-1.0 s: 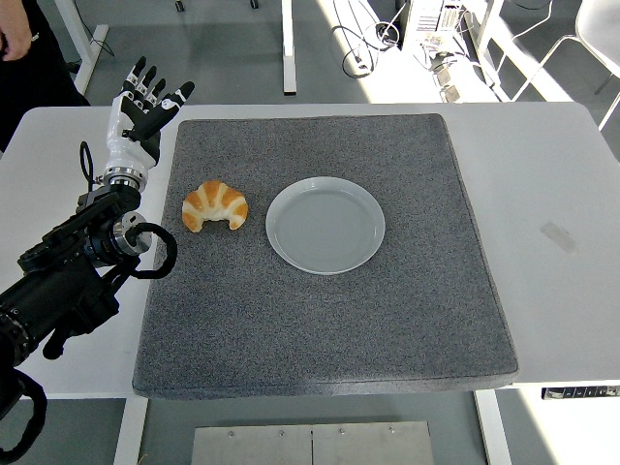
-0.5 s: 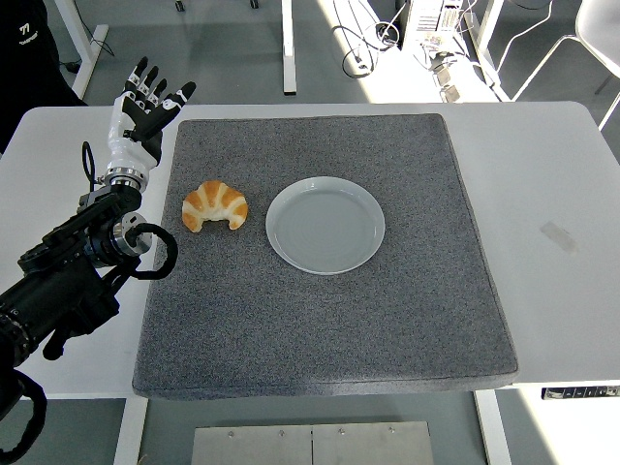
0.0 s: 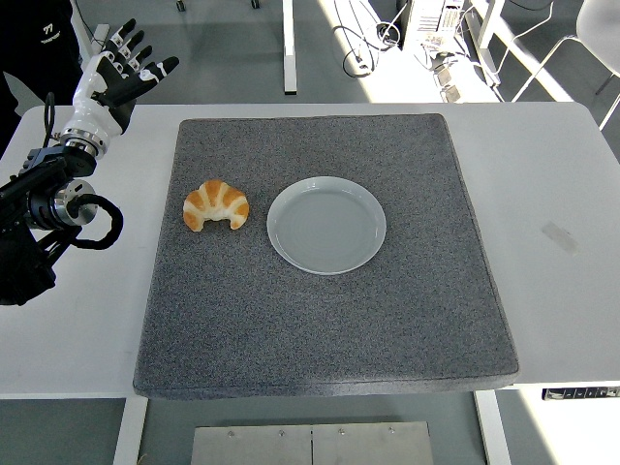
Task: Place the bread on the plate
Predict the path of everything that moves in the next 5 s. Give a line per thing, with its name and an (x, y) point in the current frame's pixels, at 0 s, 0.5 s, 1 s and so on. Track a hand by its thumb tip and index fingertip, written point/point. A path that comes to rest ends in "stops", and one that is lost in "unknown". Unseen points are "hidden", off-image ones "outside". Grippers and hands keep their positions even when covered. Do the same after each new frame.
white and black robot hand: (176, 60)/(134, 20) (200, 78)/(167, 12) (224, 126)/(206, 55) (227, 170)/(223, 99) (240, 190)/(247, 124) (229, 197)/(240, 134) (214, 211)/(229, 154) (211, 220)/(227, 165) (209, 221)/(226, 169) (217, 222)/(232, 183) (220, 211)/(233, 181)

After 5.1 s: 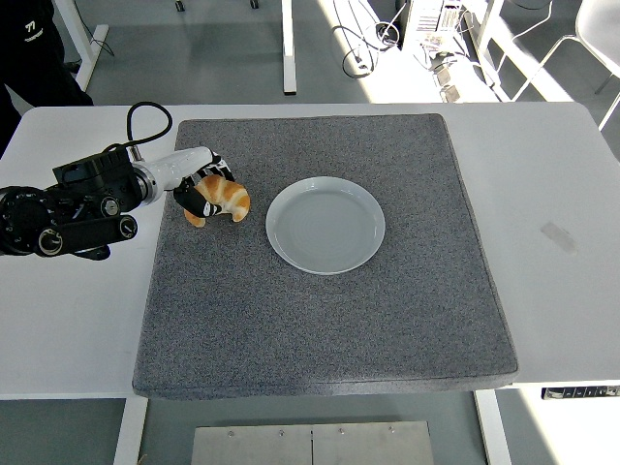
croissant: (217, 199) (222, 168) (221, 130) (282, 135) (326, 181) (320, 204) (319, 217) stops
white and black robot hand: (221, 208)/(233, 180) (225, 177)/(237, 148) (224, 140)/(237, 110) (285, 146)/(301, 115) (329, 191)/(347, 162) (322, 214)/(340, 187) (321, 227)/(341, 195) (322, 206)/(340, 157) (324, 156)/(329, 95) (269, 104)/(244, 52) (216, 98)/(179, 65)

